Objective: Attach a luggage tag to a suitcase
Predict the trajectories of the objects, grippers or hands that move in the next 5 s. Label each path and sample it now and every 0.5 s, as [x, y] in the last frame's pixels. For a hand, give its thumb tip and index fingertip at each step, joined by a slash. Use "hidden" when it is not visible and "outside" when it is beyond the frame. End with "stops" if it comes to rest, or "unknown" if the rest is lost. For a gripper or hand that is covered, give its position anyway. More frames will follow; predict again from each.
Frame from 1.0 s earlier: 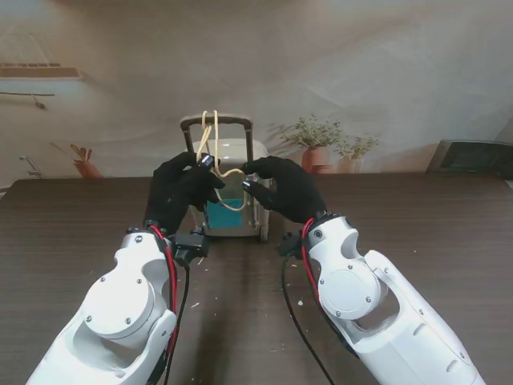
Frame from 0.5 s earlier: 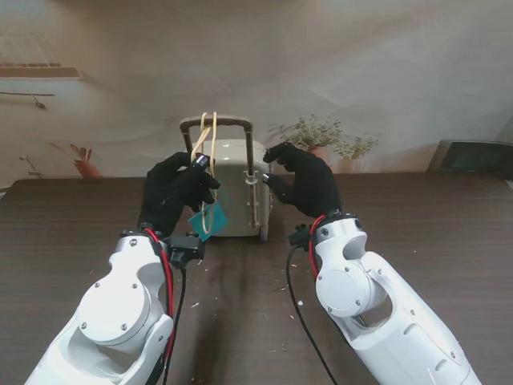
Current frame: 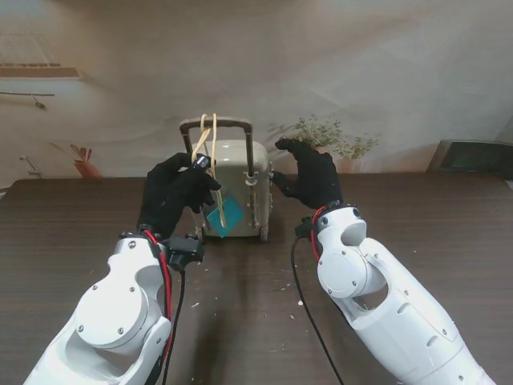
teal luggage tag with cord: [224, 213] [208, 218] [214, 217] [214, 215] [215, 217] [208, 214] [204, 200] [203, 186] [203, 174] [202, 166] [204, 160]
left hand: [206, 160]/[200, 157] [206, 161]/[201, 158] [211, 163]/[206, 160] [214, 167]/[208, 163] [215, 179]/[208, 175] [217, 201]/[209, 197] [222, 232]/[212, 224] [217, 248]/[208, 238] [207, 254]/[201, 242] [201, 262]/[197, 251] [205, 266]/[196, 247]
right hand: [270, 175]/[276, 144] [251, 172]/[253, 140] [243, 168]/[240, 134] [237, 172]/[229, 142] [237, 171]/[226, 148] stops

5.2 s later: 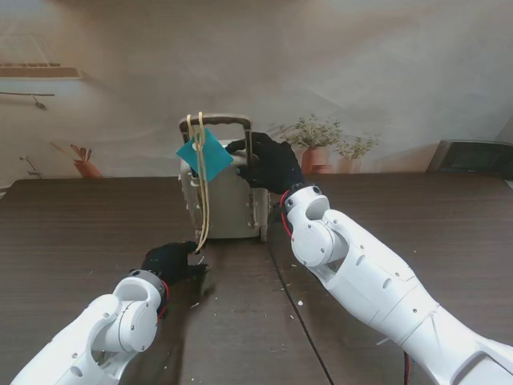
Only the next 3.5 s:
left hand: [207, 267]/[196, 245] [204, 259]/[192, 233] [201, 244]/[187, 216] [200, 232]/[188, 203] [212, 237]/[206, 204] [221, 247]/[217, 213] [219, 249]/[214, 219] [217, 248]/[212, 220]
right hand: [236, 170]/[226, 149] [237, 171]/[229, 147] [240, 174]/[237, 141] [255, 172]/[258, 130] [277, 198]/[284, 156] [290, 234]/[296, 196] [294, 250]/[300, 216] [295, 253]/[301, 220]

